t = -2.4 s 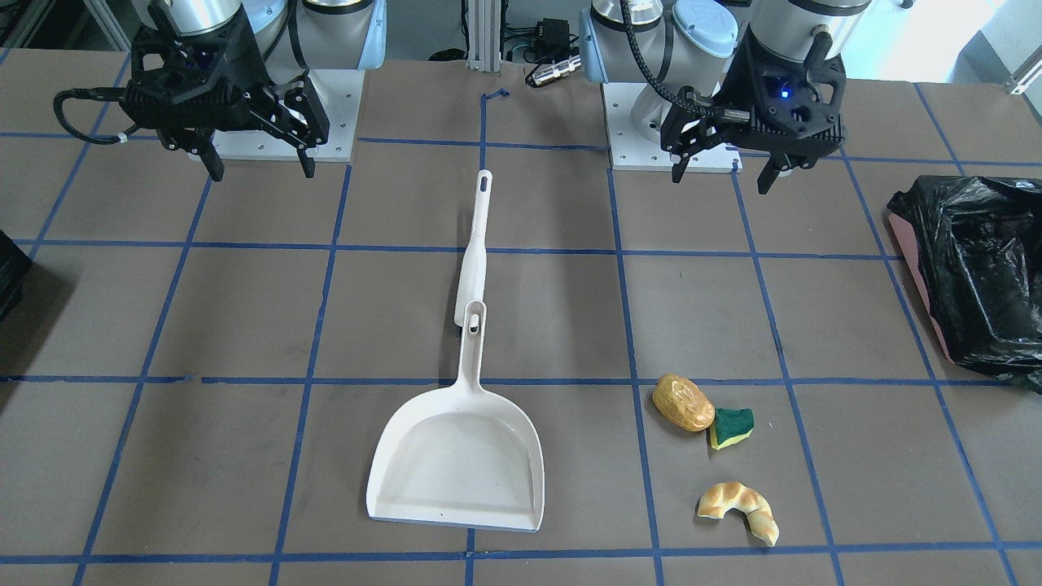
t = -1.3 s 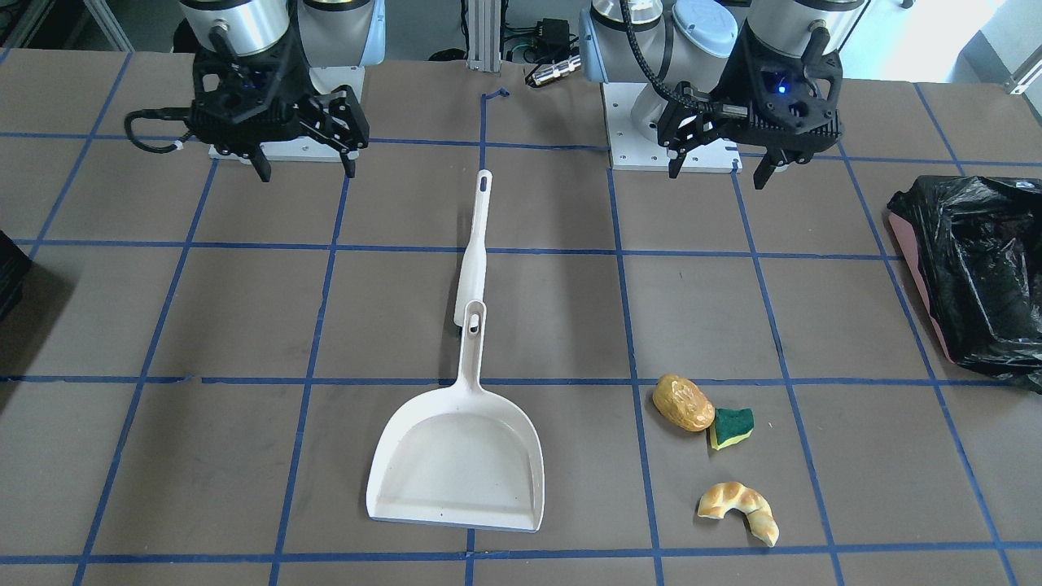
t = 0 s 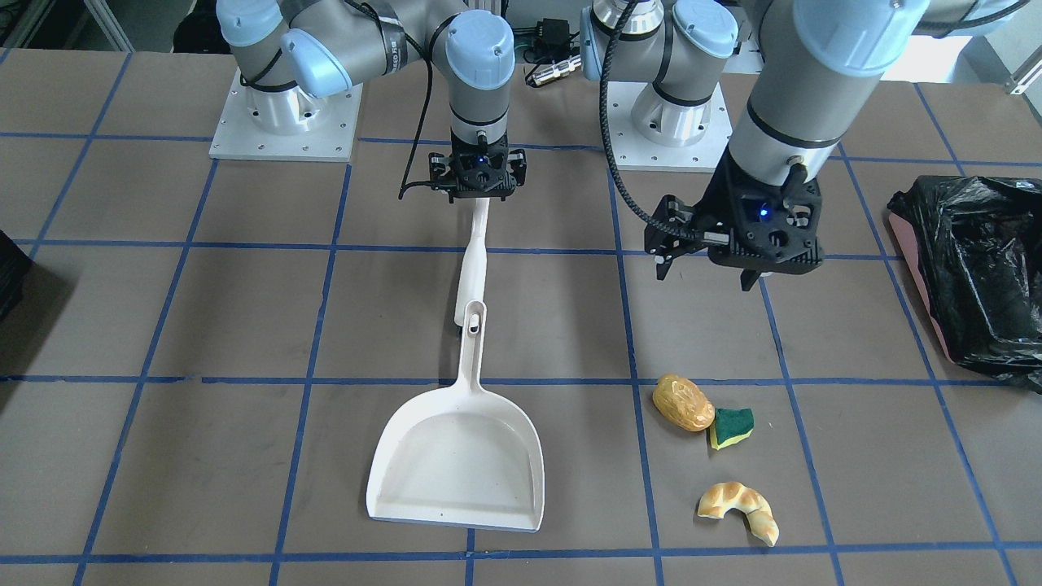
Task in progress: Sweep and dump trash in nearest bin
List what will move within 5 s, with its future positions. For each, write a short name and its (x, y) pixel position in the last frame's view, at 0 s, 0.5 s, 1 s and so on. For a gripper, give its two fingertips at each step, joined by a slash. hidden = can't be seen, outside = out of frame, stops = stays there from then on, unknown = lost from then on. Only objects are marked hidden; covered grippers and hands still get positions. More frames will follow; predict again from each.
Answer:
white dustpan: (458, 444) (458, 444) (458, 444) (458, 444) (458, 444) (458, 444) (458, 444) (458, 444) (450, 448) (439, 452) (442, 462)
robot's left gripper: (739, 283)/(662, 273) (638, 335)/(565, 320) (556, 366)/(489, 349) (512, 366)/(449, 350) (507, 356)/(448, 341) (503, 352)/(451, 338) (501, 347)/(453, 335) (490, 343)/(447, 331) (485, 341)/(455, 332) (463, 345)/(463, 344) (462, 358)/(462, 358)
robot's right gripper: (499, 200)/(450, 202) (494, 203)/(455, 204) (497, 202)/(459, 200) (496, 202)/(462, 199) (490, 200)/(476, 199) (492, 201)/(477, 199) (490, 202)/(475, 200) (487, 202)/(472, 200) (484, 197)/(468, 196) (471, 190)/(455, 190) (464, 187)/(448, 187)

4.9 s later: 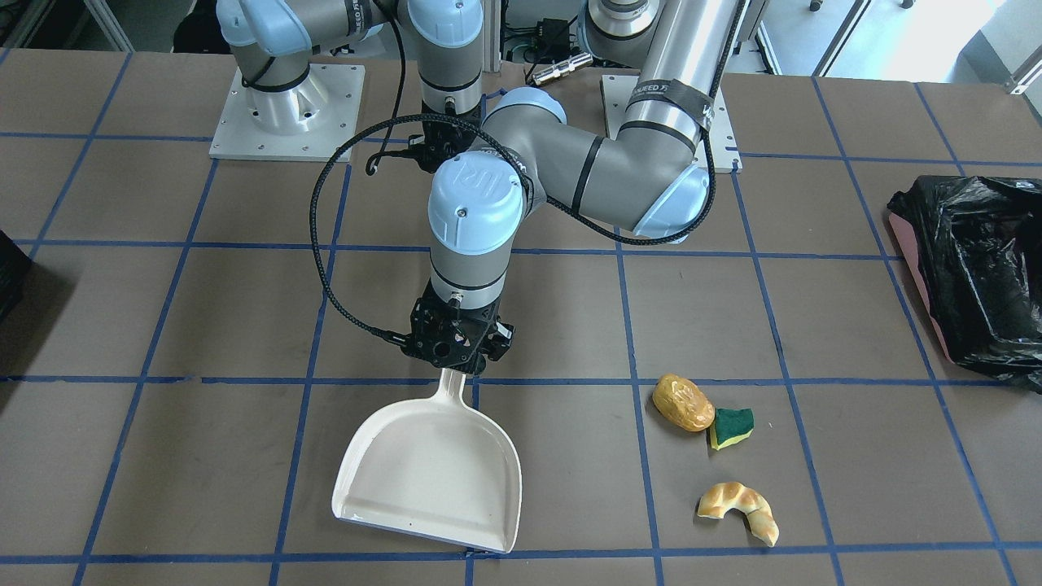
white dustpan: (431, 456) (476, 483) (525, 507) (669, 499) (813, 491) (889, 465) (903, 431) (895, 443) (870, 446) (863, 448) (858, 451)
white hand brush: hidden hidden (460, 250) (476, 261) (492, 273) (522, 288) (569, 305) (650, 319) (668, 324) (680, 342) (692, 361)
oval golden bread roll: (682, 402) (682, 402) (682, 402) (682, 402) (682, 402) (682, 402) (682, 402) (682, 402) (682, 402) (695, 411) (709, 421)
green and yellow sponge: (731, 426) (731, 426) (731, 426) (731, 426) (731, 426) (731, 426) (731, 426) (731, 426) (731, 426) (743, 433) (755, 439)
robot's left gripper: (460, 354)/(460, 354) (492, 378)/(492, 378) (611, 415)/(611, 415) (786, 429)/(786, 429) (923, 403)/(923, 403) (980, 374)/(980, 374) (996, 389)/(996, 389) (991, 411)/(991, 411) (971, 427)/(971, 427) (958, 440)/(958, 440) (957, 451)/(957, 451)
robot's right gripper: (464, 187)/(448, 187) (464, 187)/(448, 187) (471, 189)/(455, 189) (495, 203)/(479, 201) (538, 220)/(523, 214) (568, 235)/(553, 227) (624, 250)/(609, 241) (699, 267)/(685, 258) (716, 273)/(703, 264) (714, 282)/(700, 273) (729, 296)/(713, 289)

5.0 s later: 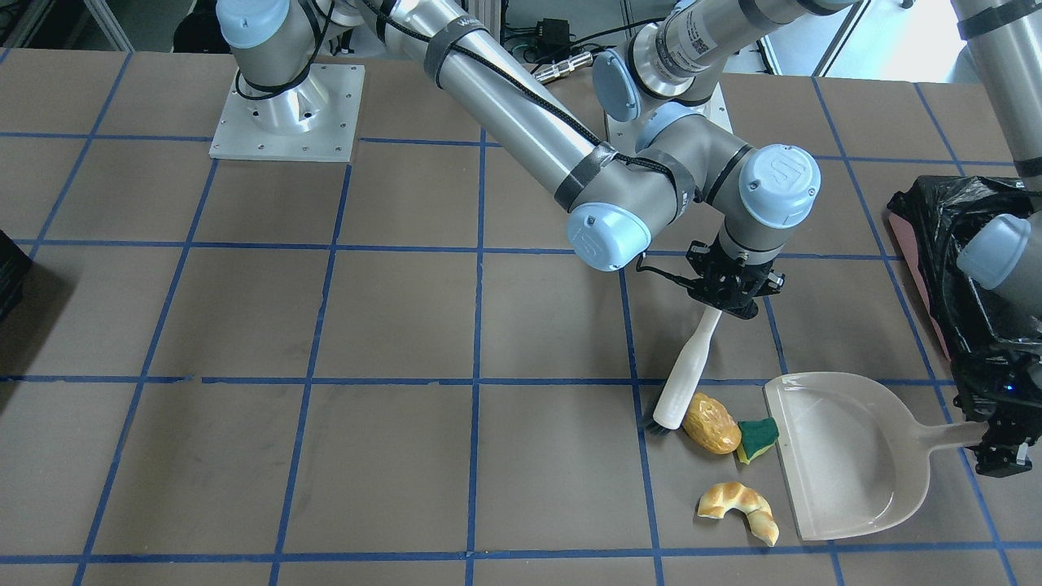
white hand brush: (692, 361) (720, 380) (764, 388) (741, 405) (701, 426) (692, 457) (684, 487) (682, 496) (683, 490) (683, 484) (699, 480)
oval golden bread roll: (710, 422) (739, 452) (792, 491) (804, 500) stops
green and yellow sponge: (755, 439) (774, 463) (861, 481) (882, 485) stops
robot's left gripper: (957, 452)/(957, 452) (954, 457)/(954, 457) (954, 457)/(954, 457) (952, 457)/(952, 457) (946, 458)/(946, 458) stops
robot's right gripper: (729, 296)/(714, 290) (744, 305)/(727, 305) (730, 314)/(715, 320) (718, 294)/(702, 298) (708, 325)/(690, 324) (709, 376)/(690, 371) (719, 412)/(701, 407) (718, 414)/(700, 410) (717, 403)/(699, 399) (717, 394)/(699, 388) (720, 386)/(702, 382)

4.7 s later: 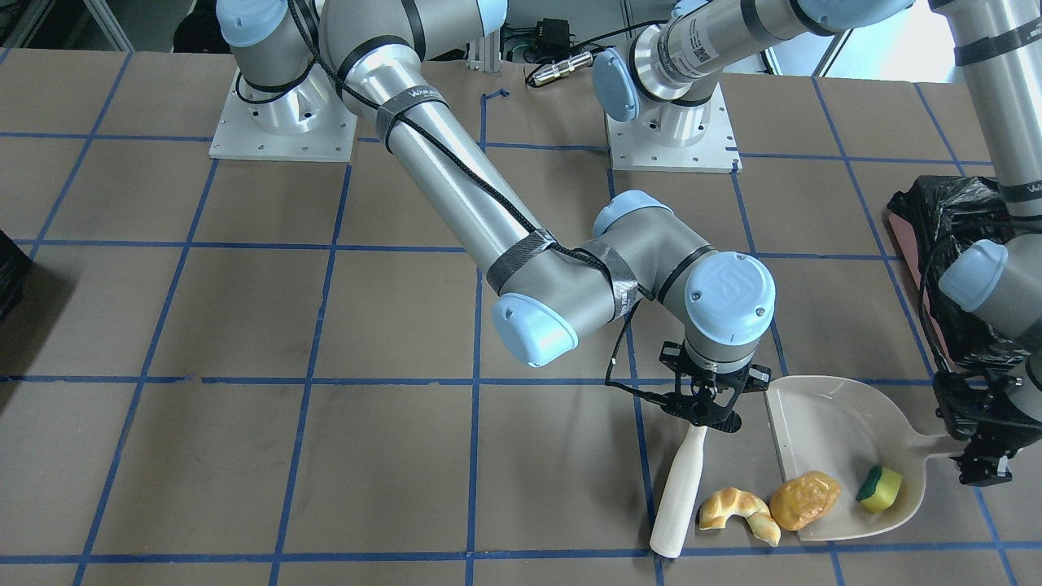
white dustpan: (858, 454) (858, 454) (858, 454) (858, 454) (858, 454) (858, 454) (858, 454) (859, 455) (870, 451) (925, 430) (980, 408)
white hand brush: (682, 480) (714, 480) (746, 465) (778, 447) (810, 430) (762, 418) (692, 402) (590, 358) (506, 317) (494, 289) (482, 261)
oval golden bread roll: (804, 500) (817, 492) (833, 479) (848, 465) (863, 450) (867, 447) (868, 446) (866, 444) (875, 438) (927, 412) (980, 387)
green and yellow sponge: (879, 488) (879, 488) (873, 465) (866, 439) (859, 413) (860, 407) (860, 405) (854, 404) (858, 399) (906, 376) (954, 352)
curved croissant: (739, 514) (767, 519) (799, 513) (832, 505) (865, 498) (855, 497) (839, 499) (844, 502) (863, 500) (940, 479) (1017, 458)
robot's left gripper: (941, 460)/(941, 460) (940, 460)/(940, 460) (940, 460)/(940, 460) (940, 460)/(940, 460) (940, 460)/(940, 460) (942, 461)/(942, 461) (949, 453)/(949, 453) (948, 441)/(948, 441) (934, 437)/(934, 437) (951, 416)/(951, 416) (1032, 357)/(1032, 357)
robot's right gripper: (718, 390)/(700, 385) (719, 384)/(701, 383) (721, 376)/(705, 381) (731, 361)/(717, 370) (747, 341)/(734, 351) (746, 318)/(729, 324) (665, 294)/(646, 297) (559, 255)/(541, 255) (488, 219)/(471, 219) (476, 201)/(461, 201) (483, 195)/(468, 195)

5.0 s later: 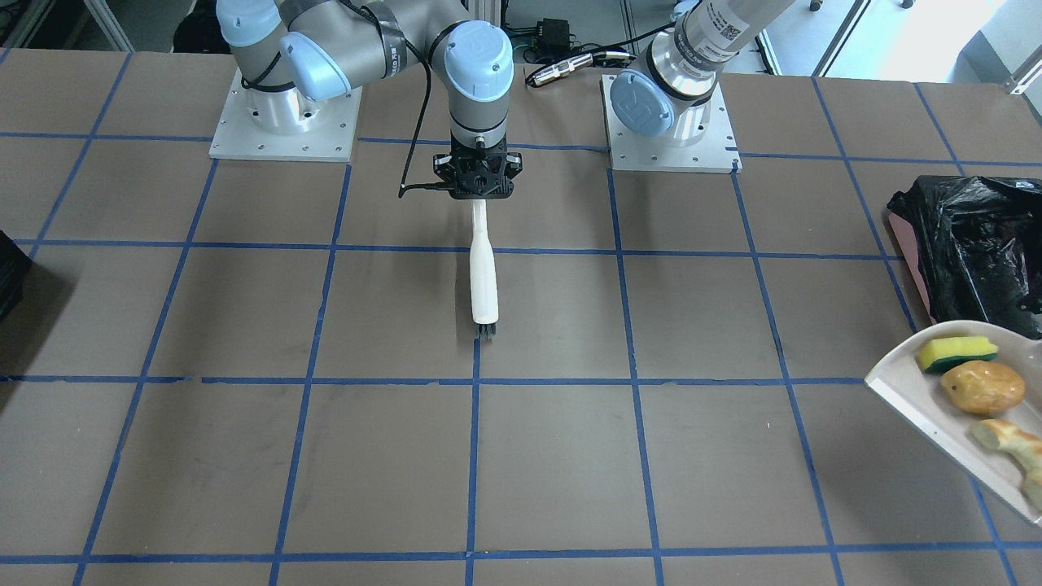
white dustpan: (982, 407) (1000, 350) (1018, 292) (1031, 244) (1023, 228) (1015, 212) (1014, 200) (1017, 190) (1019, 180) (1028, 214) (1037, 251)
oval golden bread roll: (982, 386) (1002, 336) (1021, 285) (1035, 243) (1028, 228) (1020, 214) (1015, 238) (1011, 279) (1006, 319) stops
green and yellow sponge: (956, 352) (977, 304) (999, 257) (1015, 217) (1009, 204) (1003, 191) (1007, 205) (1016, 230) (1025, 255) hidden hidden
curved croissant: (1019, 457) hidden hidden hidden hidden (1039, 230) (1031, 243) (1020, 262) (1009, 282) stops
robot's left gripper: (1034, 355)/(1034, 355) outside outside outside (1034, 155)/(1034, 155) (1023, 141)/(1023, 141) (1023, 129)/(1023, 129) (1025, 110)/(1025, 110) (1026, 105)/(1026, 105) (1038, 100)/(1038, 100) outside
robot's right gripper: (483, 195)/(468, 195) (483, 196)/(468, 196) (482, 196)/(468, 196) (483, 196)/(465, 196) (495, 198)/(455, 197) (497, 200)/(455, 200) (505, 205)/(458, 205) (545, 178)/(481, 179) (526, 170)/(456, 170) (383, 195)/(307, 190) (331, 199)/(247, 196)

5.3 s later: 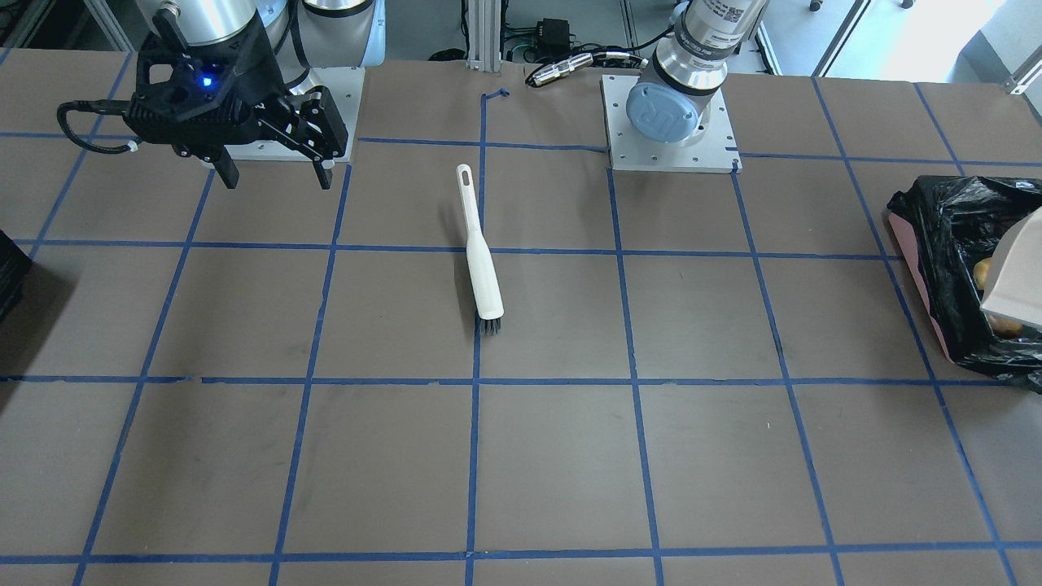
white dustpan: (1040, 273) (1004, 342) (959, 409) (794, 462) (669, 476) (567, 482) (527, 471) (487, 460) (454, 451) stops
robot's left gripper: outside outside (950, 314)/(950, 314) (794, 351)/(794, 351) (667, 378)/(667, 378) (563, 382)/(563, 382) (501, 376)/(501, 376) (475, 368)/(475, 368) (469, 363)/(469, 363) (463, 359)/(463, 359) (466, 359)/(454, 357)

